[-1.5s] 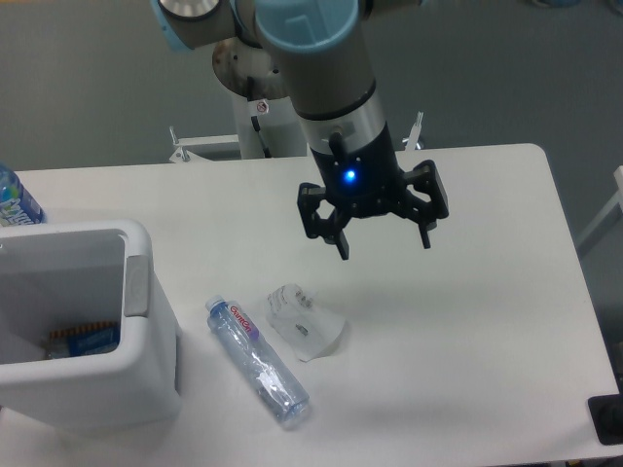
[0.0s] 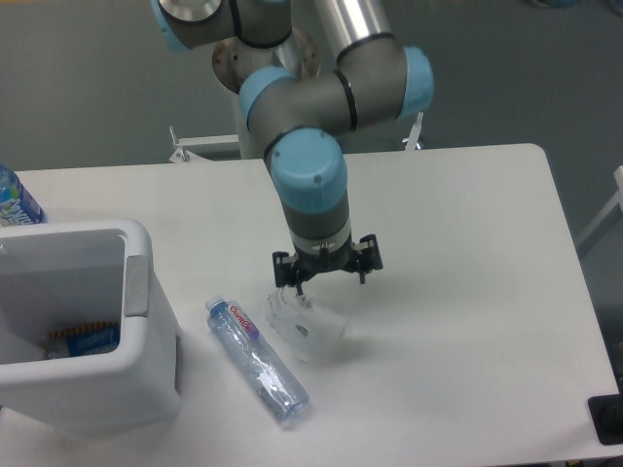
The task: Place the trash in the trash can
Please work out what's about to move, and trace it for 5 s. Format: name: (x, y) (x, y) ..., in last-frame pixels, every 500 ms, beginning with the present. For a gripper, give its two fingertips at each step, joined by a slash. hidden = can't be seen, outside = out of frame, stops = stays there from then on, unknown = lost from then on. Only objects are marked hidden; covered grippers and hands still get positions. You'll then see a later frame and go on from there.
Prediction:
white plastic wrapper: (306, 323) (306, 323) (306, 323) (310, 328) (315, 334) (351, 338) (343, 341) (217, 330) (99, 313) (36, 315) (85, 333)
gripper: (358, 279)/(301, 289) (337, 286)/(285, 299) (329, 290)/(280, 304) (316, 294)/(288, 302) (304, 298)/(303, 298) (345, 293)/(344, 293) (326, 306)/(324, 306) (235, 300)/(234, 300) (108, 276)/(105, 276) (89, 274)/(25, 258) (109, 268)/(24, 251)

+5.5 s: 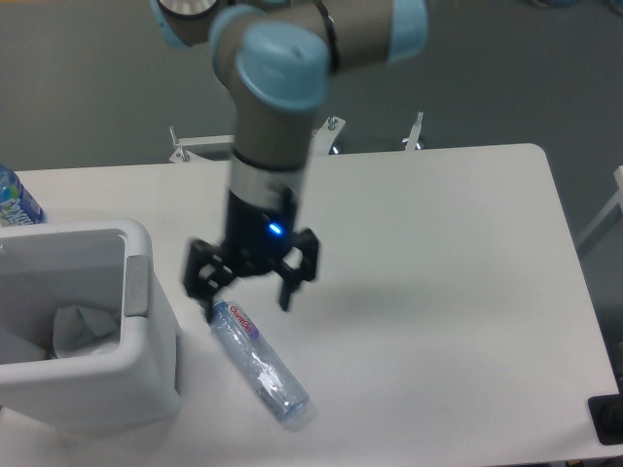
clear plastic bottle with red label: (258, 363) (258, 363) (258, 363) (258, 363) (258, 363) (258, 363) (258, 363) (262, 357) (271, 351) (292, 343) (277, 318)
gripper: (286, 305)/(217, 316) (326, 358)/(270, 380) (340, 370)/(290, 396) (341, 380)/(292, 407) (330, 388)/(281, 413) (324, 388)/(274, 413) (316, 390)/(267, 413) (307, 395)/(277, 410) (311, 393)/(283, 408) (335, 393)/(311, 406) (376, 388)/(347, 403)

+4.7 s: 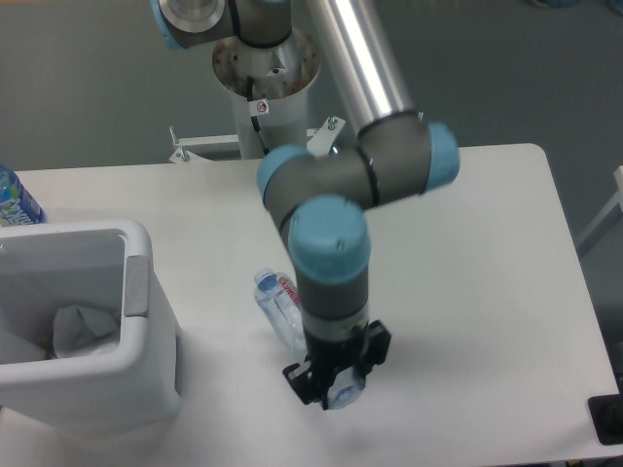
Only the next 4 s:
clear plastic bottle with red label: (306, 338) (254, 303) (202, 268) (141, 252) (81, 265) (63, 282) (78, 293) (92, 305) (100, 311)
gripper: (353, 387)/(328, 401) (372, 367)/(338, 380) (275, 315)/(232, 323) (157, 292)/(108, 294) (102, 318)/(50, 317) (68, 333)/(15, 330) (81, 359)/outside (132, 356)/(34, 359) (269, 333)/(189, 353)

